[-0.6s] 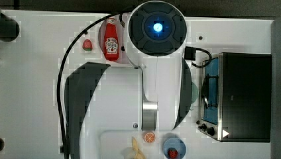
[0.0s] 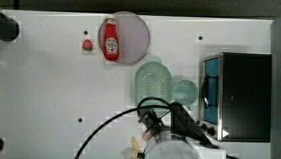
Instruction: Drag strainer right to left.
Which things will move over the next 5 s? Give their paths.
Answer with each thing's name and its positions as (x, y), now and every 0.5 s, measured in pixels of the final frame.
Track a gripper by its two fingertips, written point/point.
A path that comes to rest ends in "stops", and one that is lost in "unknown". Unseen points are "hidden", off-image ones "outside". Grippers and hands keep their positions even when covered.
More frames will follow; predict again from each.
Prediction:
green oval strainer: (153, 89) (153, 89) (153, 89) (151, 89) (145, 90) (139, 91) (127, 91) (113, 90) (105, 90) (92, 90) (77, 90)
gripper: (170, 141)/(150, 115) (159, 113)/(146, 93) (151, 107)/(146, 87) (141, 101)/(138, 83) (136, 103)/(134, 86) (127, 103)/(125, 86) (118, 102)/(116, 85) (102, 101)/(102, 84) (95, 100)/(96, 83) (82, 101)/(83, 84) (65, 100)/(65, 83)

